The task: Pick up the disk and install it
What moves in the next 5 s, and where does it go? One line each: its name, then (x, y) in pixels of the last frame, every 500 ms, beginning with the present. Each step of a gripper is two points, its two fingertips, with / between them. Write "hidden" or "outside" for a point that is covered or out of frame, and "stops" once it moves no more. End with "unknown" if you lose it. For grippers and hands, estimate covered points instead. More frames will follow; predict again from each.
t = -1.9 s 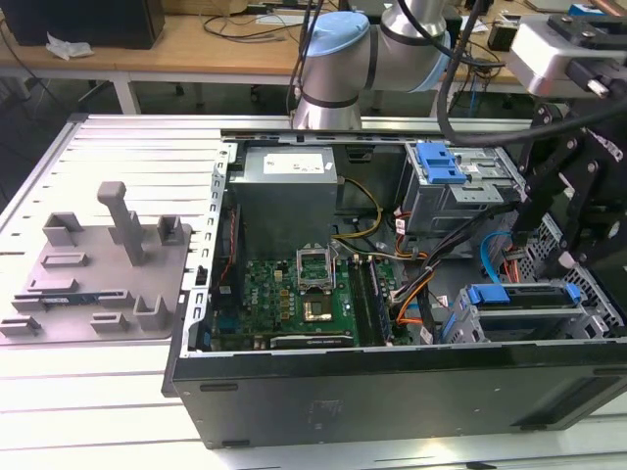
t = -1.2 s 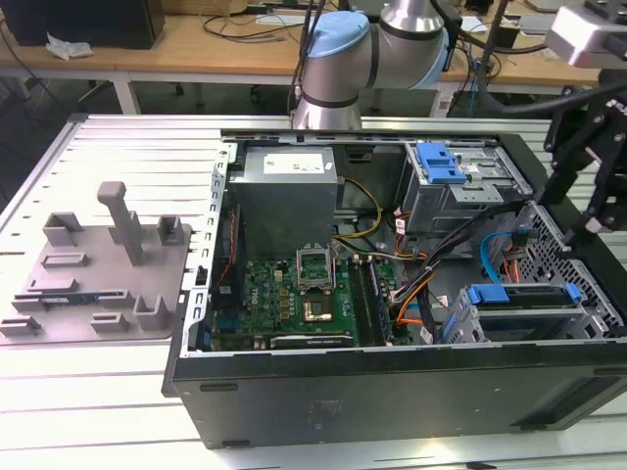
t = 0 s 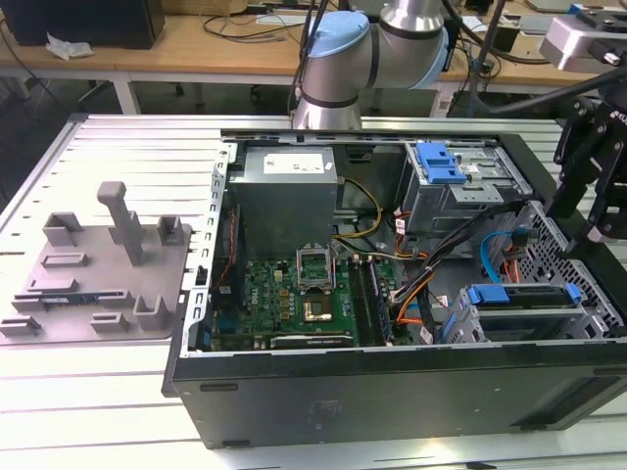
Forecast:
gripper: (559, 214)/(581, 250) (558, 210)/(579, 242) (553, 206)/(574, 236) (547, 204)/(569, 230) (541, 202)/(555, 217) (536, 200)/(547, 210) (536, 201)/(547, 210) (541, 202)/(552, 211) (544, 206)/(556, 215) stops

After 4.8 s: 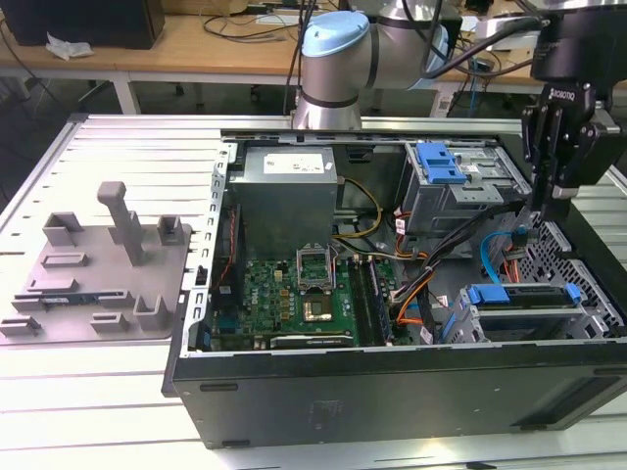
gripper: (544, 208)/(555, 217) (543, 209)/(554, 218) (542, 211)/(554, 220) (542, 212)/(553, 221) (541, 212)/(552, 221) (541, 213)/(552, 222) (541, 213)/(553, 222) (537, 217)/(549, 226) (535, 221)/(546, 230) (533, 224)/(543, 233) (531, 223)/(541, 231)

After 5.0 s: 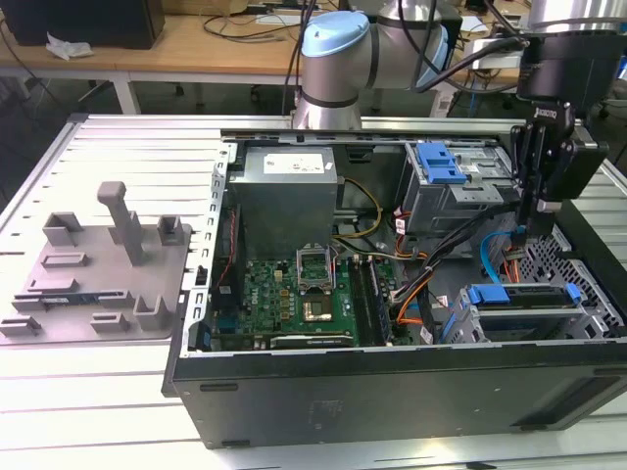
gripper: (531, 223)/(541, 231) (529, 225)/(539, 233) (528, 229)/(538, 236) (529, 228)/(539, 235) (527, 228)/(536, 235) (527, 228)/(536, 235) (526, 230)/(535, 236) (528, 233)/(531, 235) (530, 233)/(533, 235) (534, 234)/(537, 236) (539, 235)/(541, 237)

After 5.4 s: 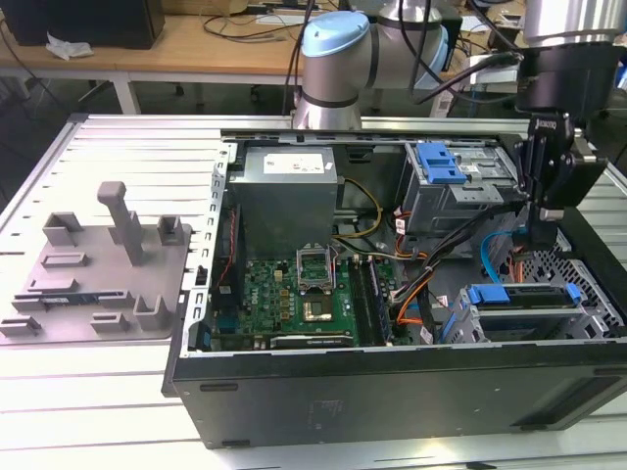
black SATA power connector with colored wires: (522, 255) (522, 256) (527, 258) (529, 262) (530, 263) (533, 266) stops
gripper: (542, 237)/(544, 239) (538, 240)/(541, 243) (542, 249)/(545, 252) (546, 258)/(549, 262) (545, 261)/(547, 265) (549, 271)/(552, 275) (551, 274)/(553, 278) (548, 268)/(550, 273) (548, 266)/(550, 271) (551, 268)/(554, 273) (554, 269)/(556, 275)

